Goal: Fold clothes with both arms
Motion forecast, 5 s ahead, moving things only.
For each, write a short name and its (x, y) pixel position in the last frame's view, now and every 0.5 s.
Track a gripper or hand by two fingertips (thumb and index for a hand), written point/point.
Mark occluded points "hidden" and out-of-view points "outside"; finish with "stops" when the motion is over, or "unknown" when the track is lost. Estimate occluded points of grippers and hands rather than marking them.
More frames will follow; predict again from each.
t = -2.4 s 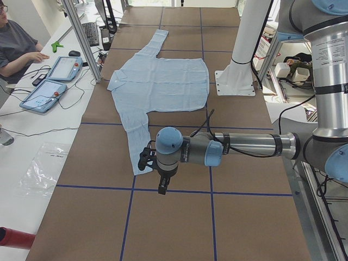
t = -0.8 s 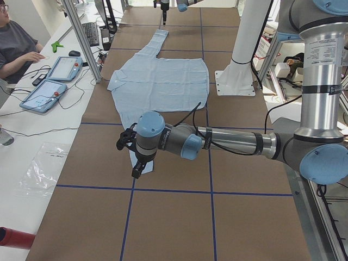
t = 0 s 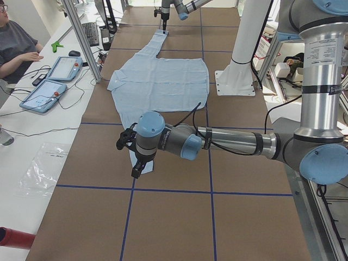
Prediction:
hand on the left: (38, 54)/(44, 57) (37, 53)/(42, 57) (39, 53)/(44, 57) (40, 53)/(46, 57) (38, 53)/(43, 57) outside outside outside outside (53, 53)/(57, 55) (52, 53)/(55, 55)
robot's right gripper: (165, 34)/(165, 29) (165, 33)/(165, 32) (162, 32)/(162, 31) (150, 37)/(150, 36) (147, 53)/(147, 53) (149, 68)/(149, 68) (150, 78)/(150, 78) (153, 84)/(152, 82) (155, 88)/(152, 82) (153, 84)/(151, 76) (147, 61)/(147, 54)

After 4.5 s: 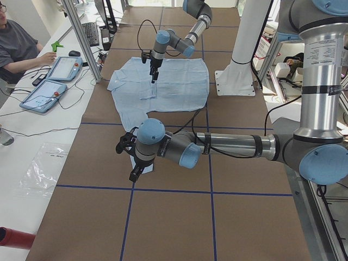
robot's left gripper: (136, 178)/(146, 162) (133, 179)/(143, 162) (134, 183)/(141, 166) (133, 184)/(138, 167) (135, 180)/(139, 164) (143, 172)/(145, 157) (146, 172)/(149, 158) (148, 169)/(149, 162) (150, 161)/(150, 161) (143, 134)/(144, 134) (143, 91)/(143, 90)
robot's right gripper: (153, 84)/(151, 77) (147, 61)/(147, 54) (148, 38)/(147, 33) (153, 29)/(152, 23) stops

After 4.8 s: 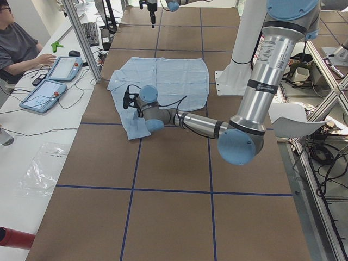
hand on the left: (52, 55)/(57, 57) (48, 52)/(53, 53) (45, 48)/(50, 50) (44, 47)/(50, 50) (44, 48)/(50, 50) (44, 48)/(50, 50) (45, 49)/(51, 51) (46, 50)/(52, 52) (47, 51)/(53, 53) (44, 49)/(51, 50) (44, 49)/(50, 49)
robot's left gripper: (139, 111)/(139, 111) (146, 76)/(146, 75) (151, 62)/(151, 62) (159, 63)/(159, 62) (168, 65)/(167, 57) (172, 72)/(172, 61) (179, 85)/(180, 74) (186, 102)/(187, 90) (194, 108)/(194, 97) (198, 110)/(198, 102) (200, 110)/(199, 104)
robot's right gripper: (154, 28)/(152, 23) (154, 28)/(152, 23) (154, 28)/(152, 23) (154, 28)/(153, 23) (154, 28)/(153, 23) (156, 30)/(156, 25) (175, 41)/(175, 36) (192, 53)/(192, 47) stops

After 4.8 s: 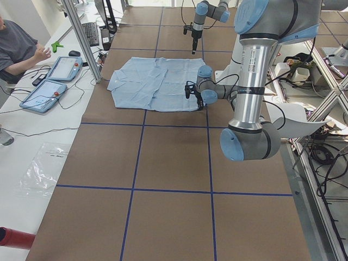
hand on the left: (43, 48)/(49, 48) (45, 50)/(51, 51) (48, 51)/(53, 53) (50, 53)/(55, 55) (51, 54)/(55, 56) (51, 55)/(56, 58) (51, 55)/(56, 58) (52, 55)/(56, 58) (50, 54)/(55, 56) (46, 51)/(51, 54) (41, 48)/(47, 51)
robot's left gripper: (199, 110)/(199, 104) (200, 107)/(200, 107) (200, 107)/(200, 106) (200, 105)/(200, 105) (199, 104)/(199, 104) (199, 104)/(199, 104) (199, 104)/(199, 104) (200, 103)/(200, 103) (213, 92)/(213, 92) (220, 81)/(220, 81) (188, 85)/(188, 85)
robot's right gripper: (193, 54)/(194, 48) (194, 54)/(194, 48) (194, 54)/(194, 48) (196, 55)/(196, 50) (197, 58)/(197, 54) (199, 61)/(199, 56) (200, 61)/(199, 58) (200, 59)/(200, 59) (207, 49)/(207, 49) (210, 37)/(210, 37) (189, 35)/(189, 35)

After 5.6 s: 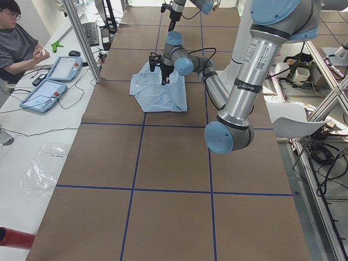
hand on the left: (40, 49)/(47, 51) (41, 48)/(47, 51) (41, 48)/(47, 50) (42, 47)/(48, 50) (42, 48)/(48, 51) (41, 49)/(47, 52) (40, 48)/(45, 51) (38, 46)/(43, 49) (36, 46)/(41, 49) (35, 50)/(40, 52) (34, 52)/(40, 55)
hand on the right: (43, 49)/(48, 53) (43, 49)/(49, 53) (44, 49)/(49, 53) (45, 49)/(49, 52) (44, 50)/(49, 53) (44, 51)/(49, 54) (42, 50)/(47, 54) (40, 48)/(44, 52) (38, 49)/(42, 53) (37, 52)/(41, 56) (36, 54)/(41, 57)
robot's left gripper: (160, 86)/(160, 85) (149, 95)/(149, 95) (146, 102)/(146, 102) (146, 103)/(147, 101) (157, 105)/(157, 94) (176, 109)/(177, 98) (183, 111)/(183, 100) (182, 113)/(182, 103) (183, 109)/(183, 106) (184, 108)/(184, 108) (168, 120)/(168, 120)
robot's right gripper: (167, 39)/(167, 39) (157, 48)/(157, 48) (153, 53)/(153, 53) (152, 54)/(153, 53) (153, 56)/(155, 50) stops

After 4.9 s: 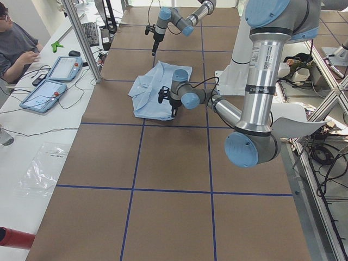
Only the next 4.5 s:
light blue shirt: (159, 92) (153, 97) (148, 101) (147, 102) (145, 102) (145, 102) (145, 102) (147, 99) (152, 94) (156, 89)
hand on the right: (35, 55)/(40, 59) (38, 51)/(43, 51) (39, 48)/(44, 45) outside outside outside (38, 52)/(42, 55) (38, 53)/(42, 56) stops
robot's left gripper: (173, 117)/(173, 117) (140, 126)/(140, 125) (115, 121)/(115, 121) (114, 121)/(117, 116) (120, 122)/(125, 111) stops
robot's right gripper: (153, 56)/(156, 50) (154, 56)/(156, 50) (155, 57)/(157, 52) (153, 63)/(156, 57) (148, 74)/(154, 68) (149, 78)/(154, 72) (149, 82)/(154, 77) (151, 84)/(153, 80) (153, 81)/(153, 81) (162, 71)/(162, 71)

